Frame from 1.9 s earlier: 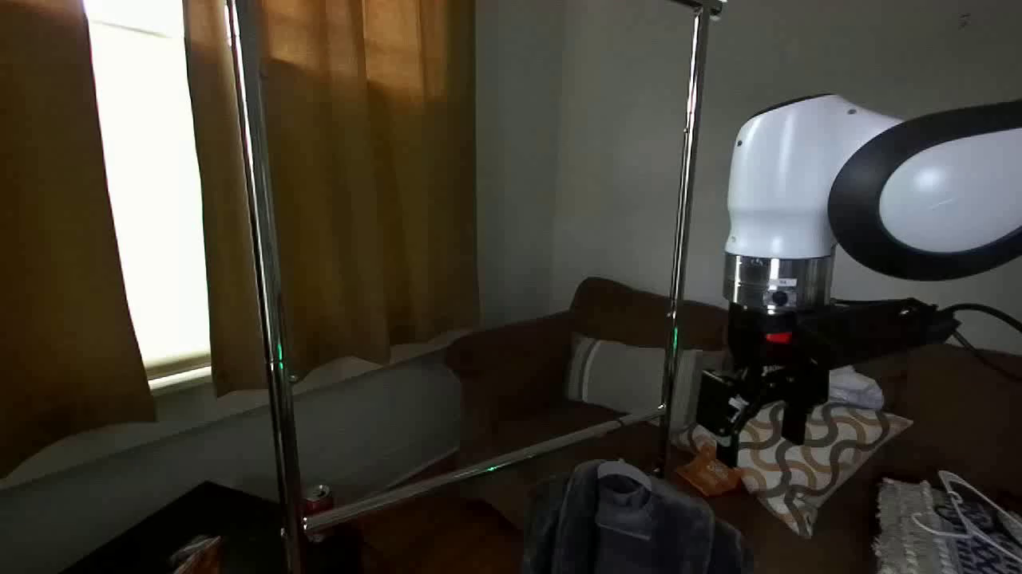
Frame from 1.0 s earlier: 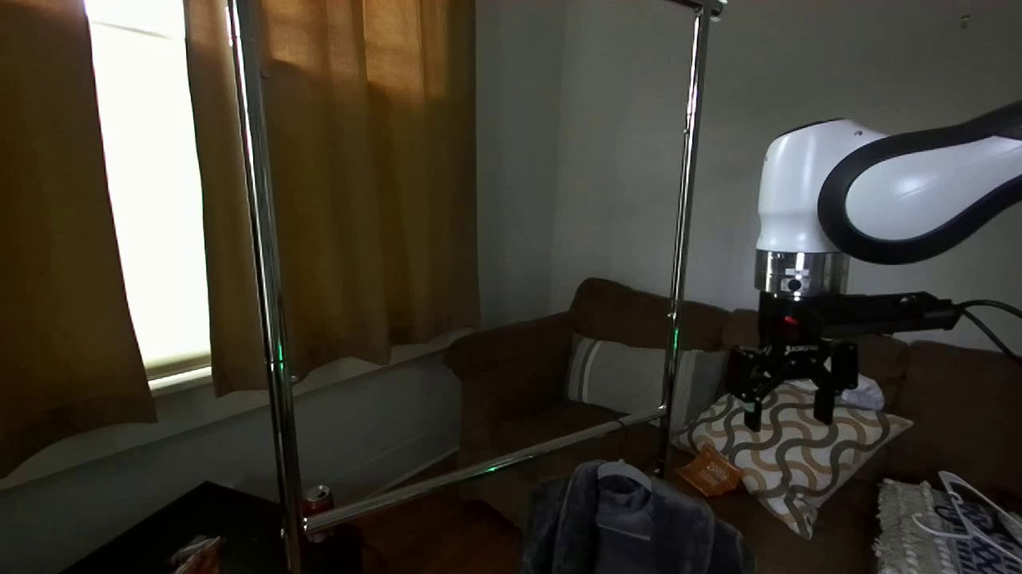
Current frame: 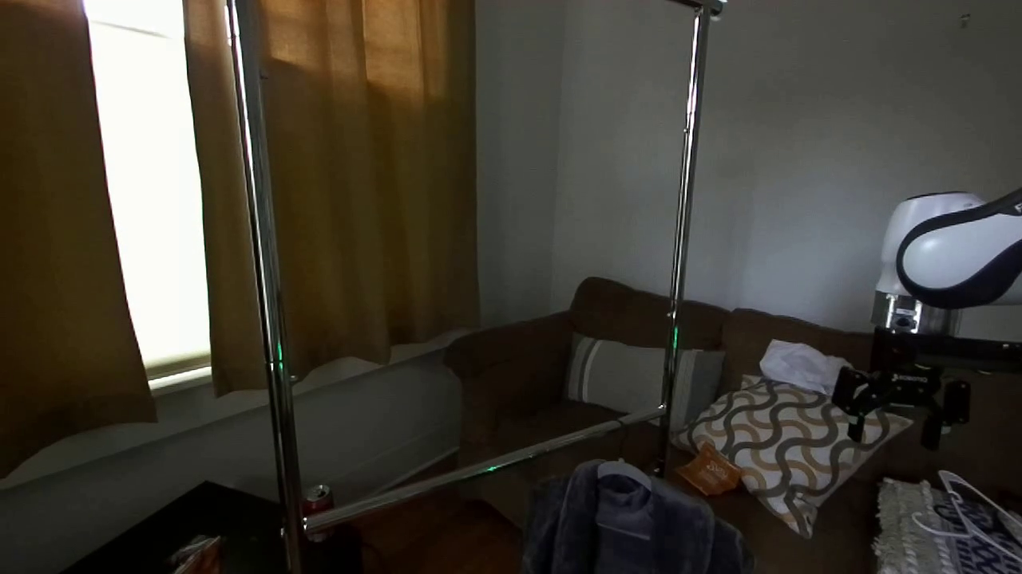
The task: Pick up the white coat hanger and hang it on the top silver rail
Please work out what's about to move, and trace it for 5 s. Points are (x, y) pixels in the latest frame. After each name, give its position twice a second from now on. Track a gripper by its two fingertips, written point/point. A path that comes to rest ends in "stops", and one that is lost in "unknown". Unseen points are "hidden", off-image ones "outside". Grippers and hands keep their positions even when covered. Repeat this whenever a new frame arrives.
gripper: (924, 450)/(856, 443) (935, 444)/(872, 447) (983, 436)/(928, 447) (985, 431)/(933, 442) (987, 433)/(935, 444) outside/(976, 474) outside/(1009, 510) outside/(1013, 518) outside/(1010, 526) outside/(1016, 543) outside/(1009, 551)

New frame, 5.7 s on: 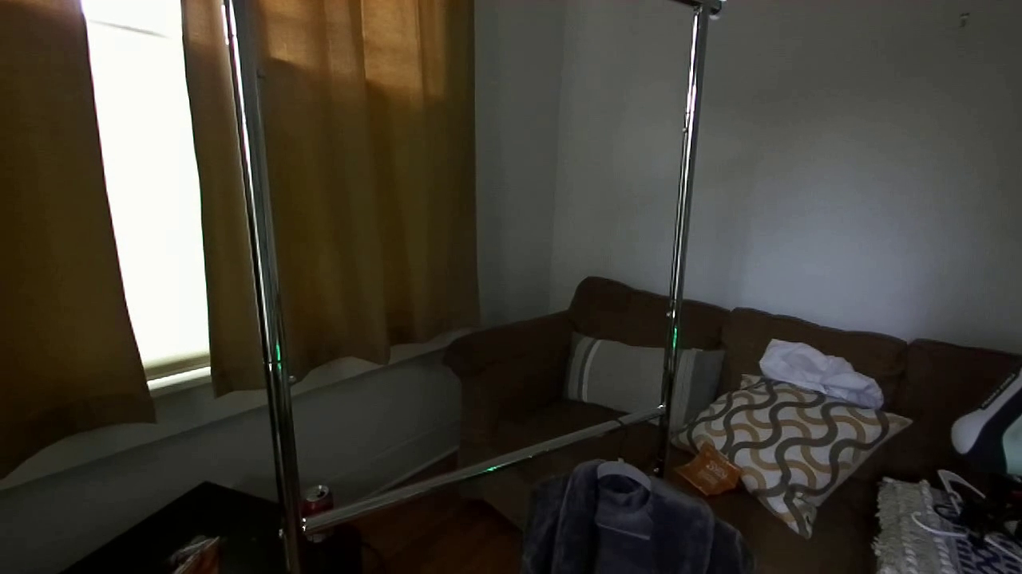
white coat hanger: (990, 528) (989, 527) (993, 522) (990, 503) (980, 474) (954, 450) (918, 446) (893, 434) (890, 433) (870, 423) (837, 401)
gripper: (1019, 544)/(976, 549) (999, 554)/(973, 556) (996, 552)/(989, 552) (1000, 533)/(993, 534) (989, 500)/(983, 501) (946, 467)/(942, 469) (900, 454)/(898, 455) (892, 444)/(892, 446) (893, 444)/(893, 446) (854, 427)/(855, 427) (841, 397)/(843, 394)

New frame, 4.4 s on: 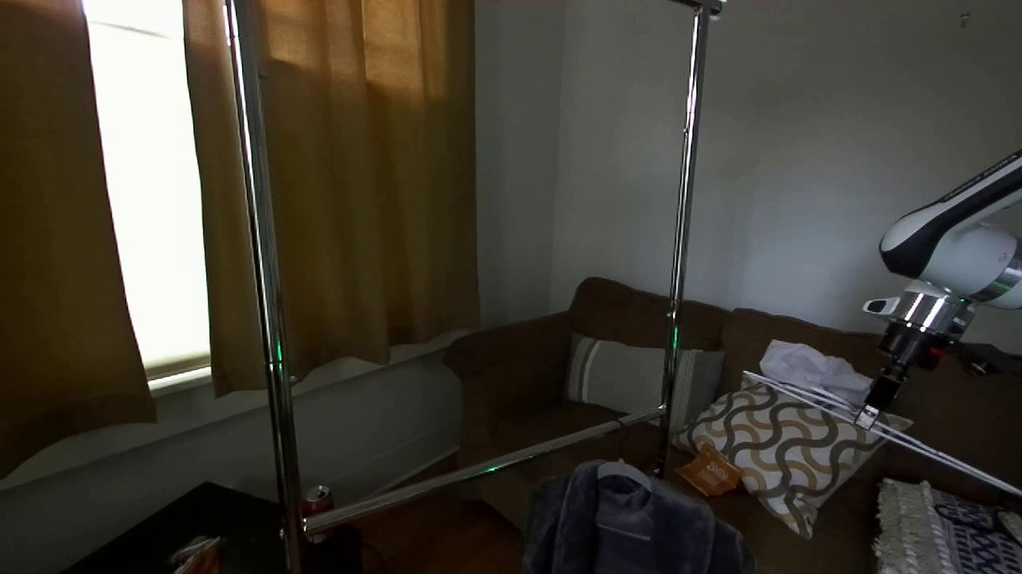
white coat hanger: (877, 427) (842, 408) (821, 365) (801, 320) (789, 295) (758, 231) (728, 171) (713, 140) (706, 124) (697, 97) (677, 70)
gripper: (861, 431)/(861, 431) (843, 404)/(845, 401) (813, 356)/(816, 351) (793, 286)/(798, 278) (792, 284)/(798, 276) (762, 225)/(768, 216) (731, 155)/(738, 145) (705, 115)/(711, 104) (703, 112)/(708, 100) (697, 85)/(703, 73) (676, 56)/(681, 45)

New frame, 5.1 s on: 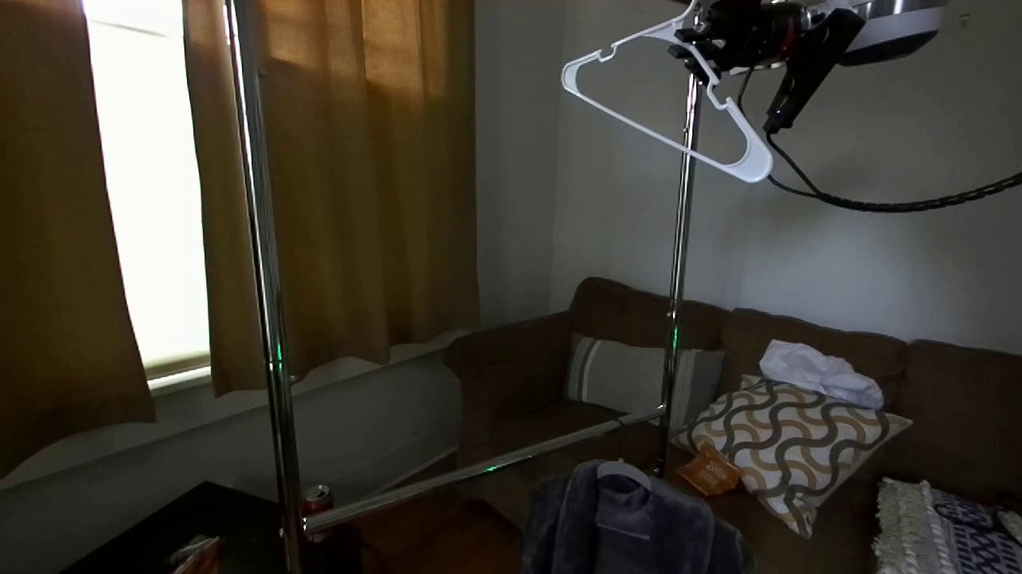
white coat hanger: (674, 67) (658, 54) (656, 51) (655, 25) (649, 26) (642, 27) (640, 27) (640, 28) (631, 45) (623, 45) (615, 43)
gripper: (673, 53)/(678, 41) (659, 45)/(663, 34) (658, 42)/(663, 30) (658, 9)/outside (647, 16)/(651, 4) (641, 14)/(645, 3) (640, 15)/(643, 4) (640, 15)/(643, 4) (630, 32)/(633, 22) (623, 34)/(626, 24) (615, 23)/(618, 13)

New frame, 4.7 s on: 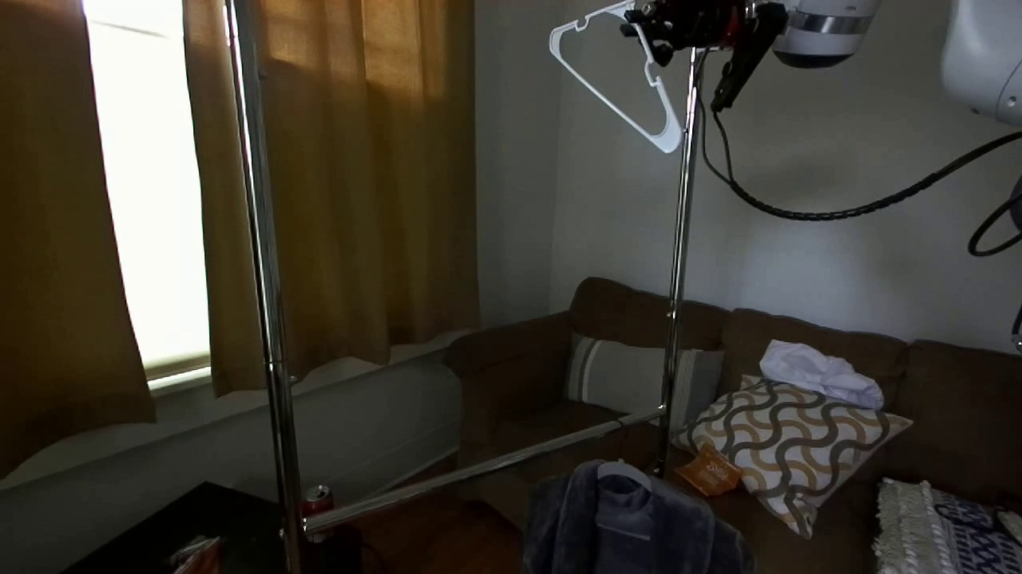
white coat hanger: (620, 43) (613, 43) (606, 44) (604, 51) (602, 60) (603, 73) (603, 89) (597, 98) (592, 94) (599, 85) (623, 71)
gray fleece robe: (632, 529) (631, 528) (629, 526) (628, 525) (625, 523) (618, 519) (610, 514) stops
gripper: (621, 30)/(624, 20) (613, 22)/(616, 12) (607, 26)/(609, 17) (602, 36)/(605, 26) (598, 43)/(600, 33) (597, 47)/(598, 37) (591, 72)/(594, 43) (589, 66)/(593, 40) (591, 58)/(594, 46) (601, 50)/(604, 37) (630, 46)/(635, 32)

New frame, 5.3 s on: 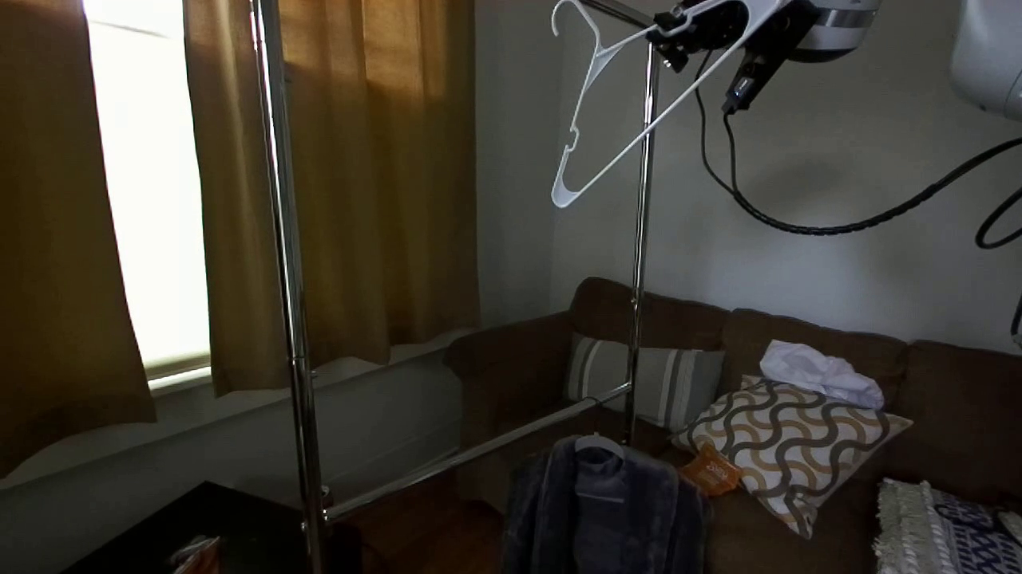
white coat hanger: (637, 62) (656, 35) (655, 18) (643, 16) (634, 23) (624, 30) (617, 36) (614, 40) (611, 50) (607, 63) (604, 72)
gripper: (650, 39)/(657, 26) (669, 17)/(677, 4) (664, 4)/outside (651, 0)/outside (641, 9)/outside (632, 13)/(638, 5) (627, 18)/(633, 9) (623, 19)/(629, 10) (619, 27)/(625, 18) (614, 44)/(620, 32) (604, 59)/(623, 17)

